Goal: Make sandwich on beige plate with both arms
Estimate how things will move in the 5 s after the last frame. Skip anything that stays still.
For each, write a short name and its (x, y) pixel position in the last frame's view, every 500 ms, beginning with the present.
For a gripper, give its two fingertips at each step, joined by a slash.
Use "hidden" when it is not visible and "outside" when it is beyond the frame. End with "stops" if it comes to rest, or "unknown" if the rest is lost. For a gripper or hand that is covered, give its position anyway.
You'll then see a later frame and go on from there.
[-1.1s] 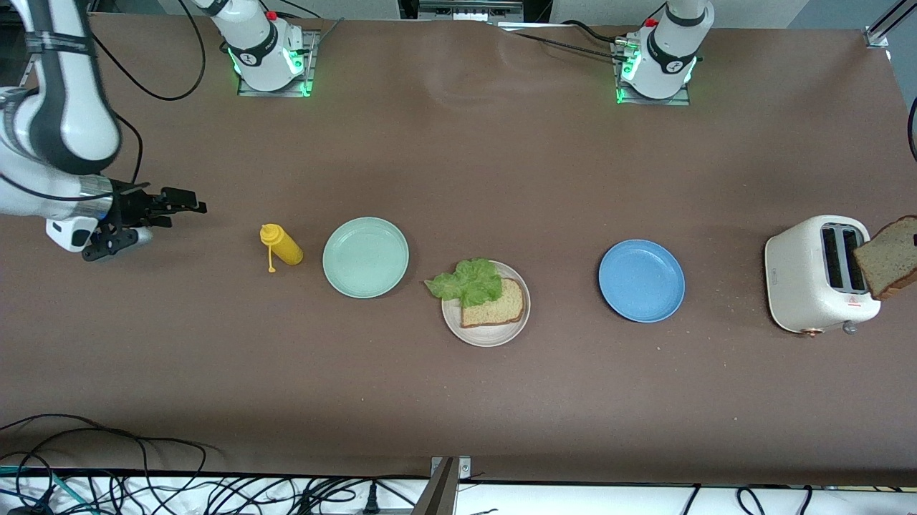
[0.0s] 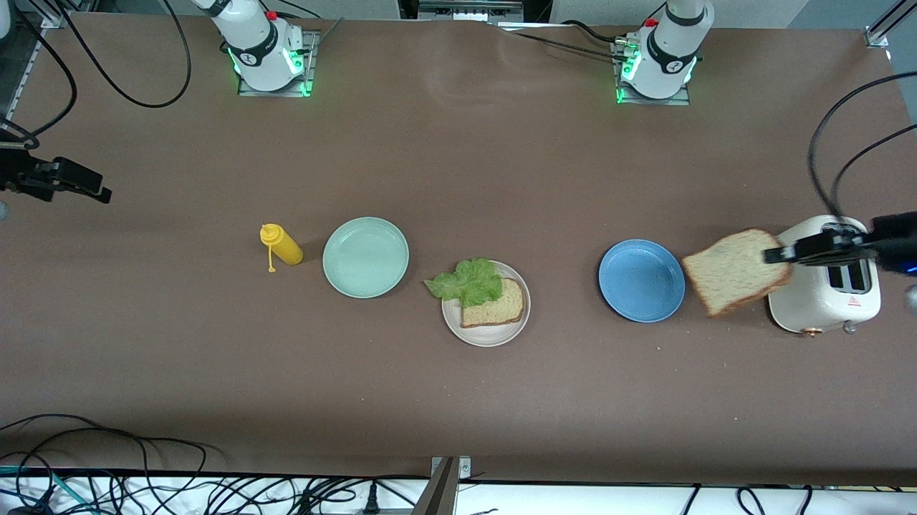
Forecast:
slice of bread: (738, 272) (653, 283) (569, 294) (487, 304) (476, 297) (476, 295) (481, 301) stops
robot's left gripper: (767, 256)/(768, 257) (652, 270)/(653, 271) (559, 289)/(560, 289) (505, 294)/(507, 293) (491, 286)/(492, 286) (490, 282)/(494, 283) (497, 285)/(513, 290) (524, 291)/(547, 298) (593, 287)/(626, 292) (688, 273)/(731, 280) (743, 258)/(793, 264)

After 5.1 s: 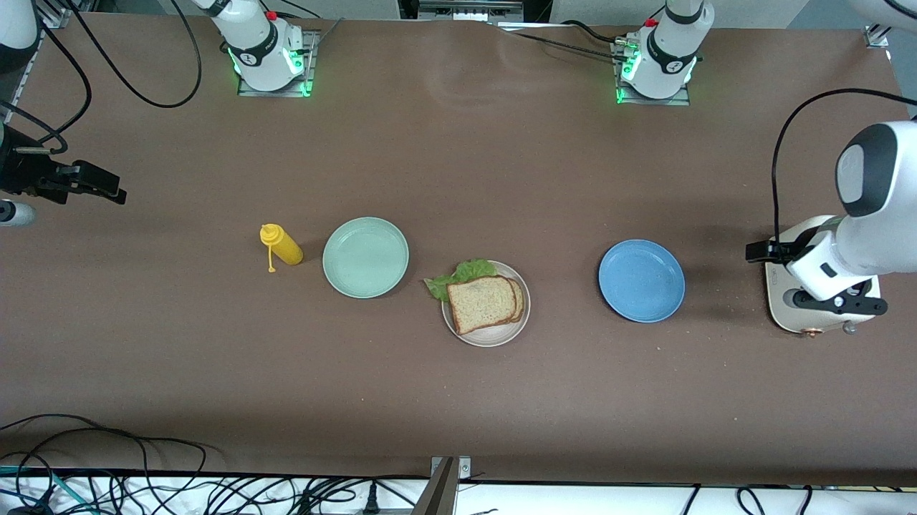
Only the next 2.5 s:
robot's left gripper: (750, 257)/(801, 262) (763, 227)/(817, 231) (749, 208)/(800, 212) (759, 198)/(812, 202) (779, 174)/(839, 179) (787, 166)/(849, 172)

